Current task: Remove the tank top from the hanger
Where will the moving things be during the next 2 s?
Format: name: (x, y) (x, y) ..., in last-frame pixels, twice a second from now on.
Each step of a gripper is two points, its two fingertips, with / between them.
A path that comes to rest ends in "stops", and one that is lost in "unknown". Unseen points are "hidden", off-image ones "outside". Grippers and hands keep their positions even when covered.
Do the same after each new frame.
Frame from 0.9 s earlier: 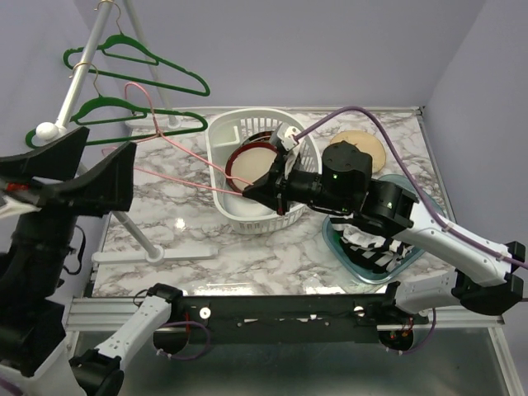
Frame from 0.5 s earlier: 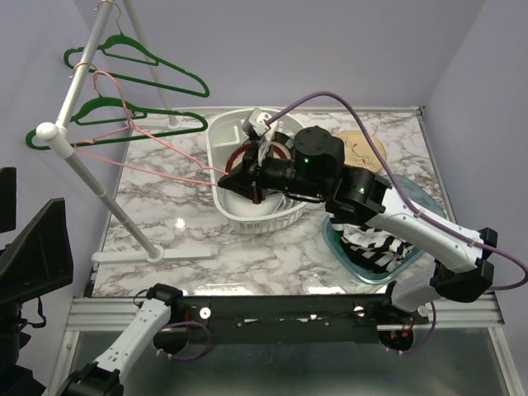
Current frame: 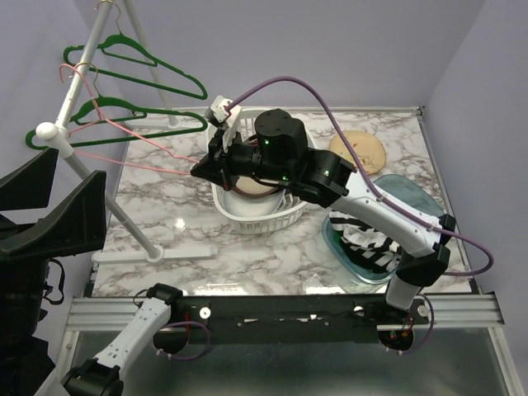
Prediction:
robot's left gripper: (53, 144)/(98, 165) (58, 144)/(104, 164) (124, 125)/(167, 137) (202, 144)/(228, 160) (219, 167)/(237, 187)
robot's right gripper: (190, 172)/(190, 172) (183, 189)/(191, 175) (248, 191)/(270, 166) (315, 184)/(340, 174) (324, 188)/(347, 182)

